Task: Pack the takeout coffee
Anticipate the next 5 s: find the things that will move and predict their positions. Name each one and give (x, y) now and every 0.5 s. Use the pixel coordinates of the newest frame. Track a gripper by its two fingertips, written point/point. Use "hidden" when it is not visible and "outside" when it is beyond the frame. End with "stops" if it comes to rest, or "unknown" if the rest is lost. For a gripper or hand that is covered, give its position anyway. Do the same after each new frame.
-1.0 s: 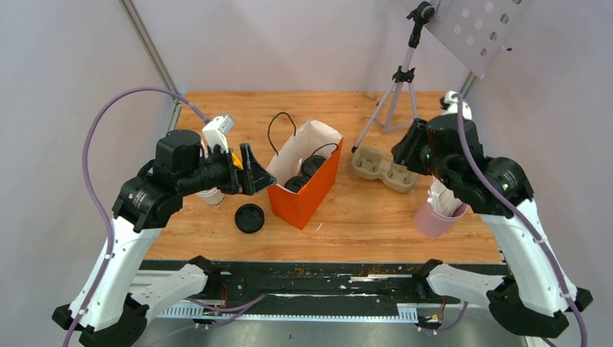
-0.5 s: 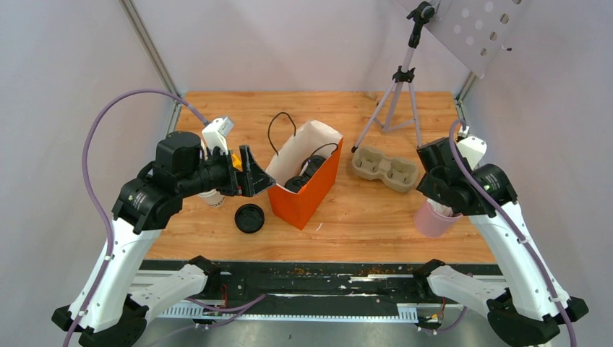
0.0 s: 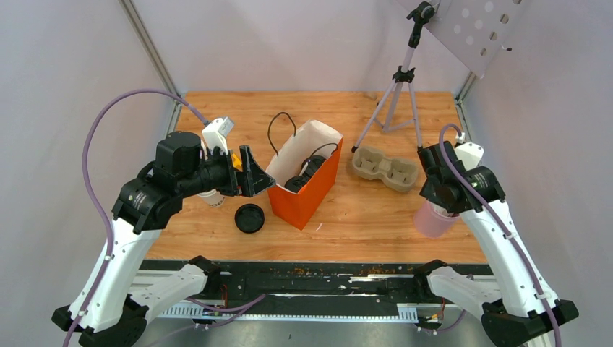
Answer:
white wrapped straw: (444, 199) (444, 196) (444, 193) (459, 173) (455, 148) (387, 116) (342, 119) (325, 148) (314, 161) stops
robot's left gripper: (251, 179)/(274, 181) (251, 179)/(274, 181) (251, 180)/(274, 181) (253, 185)/(276, 186) (252, 184)/(275, 185) (251, 183)/(274, 185) (250, 180)/(273, 182) (249, 180)/(272, 181) (249, 178)/(272, 179) (242, 154)/(266, 159) (237, 166)/(260, 173)
robot's right gripper: (433, 192)/(445, 198) (442, 193)/(444, 194) (458, 185)/(459, 185) (489, 150)/(490, 150) (485, 139)/(486, 139) (416, 102)/(417, 103) (369, 99)/(370, 99) (331, 110)/(334, 110) (321, 121)/(341, 118) (360, 142)/(394, 136) (379, 179)/(411, 175)

